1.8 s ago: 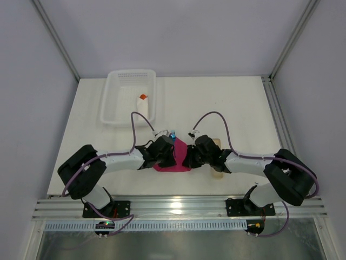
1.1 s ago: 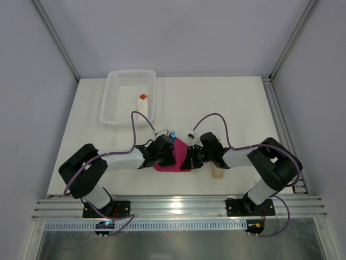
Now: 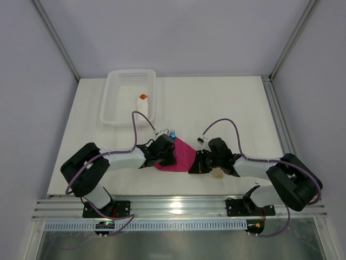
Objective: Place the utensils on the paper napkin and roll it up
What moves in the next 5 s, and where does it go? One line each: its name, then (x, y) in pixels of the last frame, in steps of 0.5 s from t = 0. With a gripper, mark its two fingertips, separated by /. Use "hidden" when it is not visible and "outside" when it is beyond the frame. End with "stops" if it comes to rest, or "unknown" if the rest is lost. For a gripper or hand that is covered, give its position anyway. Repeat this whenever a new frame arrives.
robot's left gripper: (176, 162)/(176, 162) (176, 162)/(176, 162) (174, 162)/(174, 162) (166, 167)/(166, 167) (165, 168)/(165, 168) (160, 168)/(160, 168) (157, 170)/(158, 169) (157, 168)/(158, 168) (164, 164)/(164, 164) stops
robot's right gripper: (189, 172)/(189, 172) (181, 164)/(181, 164) (179, 165)/(179, 165) (177, 163)/(177, 163) (174, 164)/(174, 164) (170, 163)/(170, 163) (170, 163)/(170, 163) (170, 163)/(170, 163) (170, 163)/(170, 163) (171, 163)/(171, 163) (173, 160)/(173, 160)

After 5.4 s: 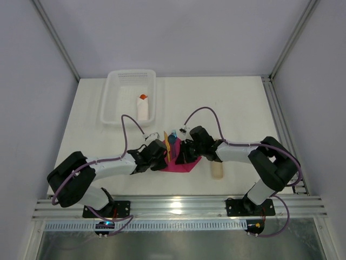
robot's left gripper: (166, 165)/(166, 165) (166, 164)/(166, 164) (166, 165)/(166, 165) (166, 163)/(166, 163) (171, 162)/(171, 162) (174, 163)/(174, 163) (177, 162)/(177, 162) stops
robot's right gripper: (176, 163)/(176, 163) (177, 165)/(177, 165) (176, 164)/(176, 164) (176, 164)/(176, 164) (177, 163)/(177, 163) (183, 156)/(183, 156) (195, 152)/(200, 152) (194, 153)/(202, 153) (193, 155)/(199, 154) (192, 161)/(196, 161) (193, 160)/(196, 161)

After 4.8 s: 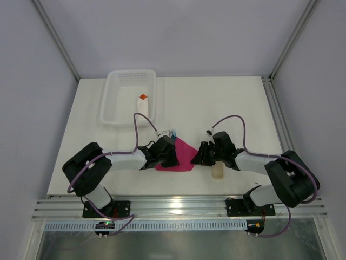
pink paper napkin: (176, 156) (176, 156) (175, 156) (173, 156) (171, 156) (169, 156) (168, 156) stops
robot's left gripper: (179, 163)/(179, 163) (179, 163)/(179, 163) (179, 163)/(179, 163) (179, 163)/(179, 163) (178, 164)/(178, 164) (178, 163)/(178, 163) (174, 164)/(174, 164) (172, 167)/(172, 167) (171, 165)/(171, 165) (165, 169)/(165, 169) (161, 170)/(161, 170)
robot's right gripper: (191, 162)/(194, 163) (193, 157)/(196, 157) (193, 155)/(195, 155) (189, 153)/(189, 153) (182, 152)/(182, 152) (178, 151)/(178, 151) (178, 150)/(178, 150) (175, 150)/(175, 150) (170, 151)/(170, 151) (167, 151)/(167, 151) (162, 153)/(162, 153)

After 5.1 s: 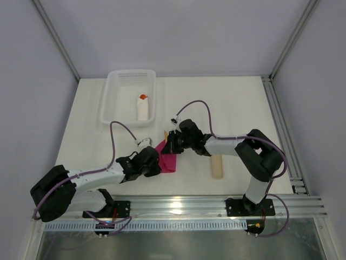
robot's left gripper: (161, 170)/(161, 170) (157, 169)/(157, 169) (158, 167)/(158, 167) (162, 166)/(162, 166) (160, 168)/(160, 168) (161, 167)/(161, 167) (161, 167)/(161, 167) (161, 167)/(161, 167) (159, 152)/(159, 151) (157, 150)/(157, 150) (154, 153)/(154, 153)
robot's right gripper: (161, 153)/(161, 153) (159, 155)/(159, 155) (157, 156)/(157, 156) (156, 155)/(156, 155) (155, 155)/(156, 155) (159, 144)/(163, 144) (164, 147)/(164, 147) (162, 154)/(162, 154) stops

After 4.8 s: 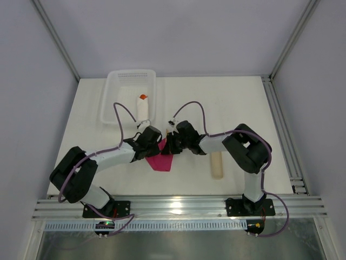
robot's left gripper: (157, 150)/(157, 150) (154, 153)/(154, 153) (157, 152)/(157, 152) (157, 153)/(157, 153) (154, 159)/(154, 159) (161, 153)/(161, 153) (165, 154)/(165, 154) stops
robot's right gripper: (162, 153)/(162, 153) (164, 153)/(164, 153) (167, 151)/(167, 151) (167, 147)/(167, 147) (166, 147)/(166, 147) (166, 147)/(166, 147) (165, 146)/(165, 146) (169, 148)/(169, 148) (168, 163)/(168, 163) (165, 167)/(165, 167) (168, 170)/(168, 170)

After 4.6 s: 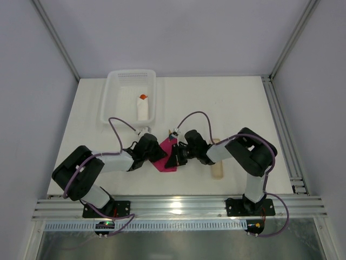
robot's left gripper: (166, 154)/(166, 154) (167, 154)/(167, 154) (168, 153)/(168, 153) (168, 153)/(168, 153) (167, 154)/(167, 154) (167, 154)/(167, 154) (165, 154)/(165, 154) (145, 161)/(152, 158) (140, 166)/(148, 162) (146, 161)/(151, 158) (149, 160)/(149, 160)
robot's right gripper: (165, 167)/(165, 167) (168, 170)/(168, 170) (172, 175)/(172, 175) (177, 173)/(177, 173) (177, 146)/(177, 146) (169, 151)/(169, 151) (168, 154)/(168, 154) stops

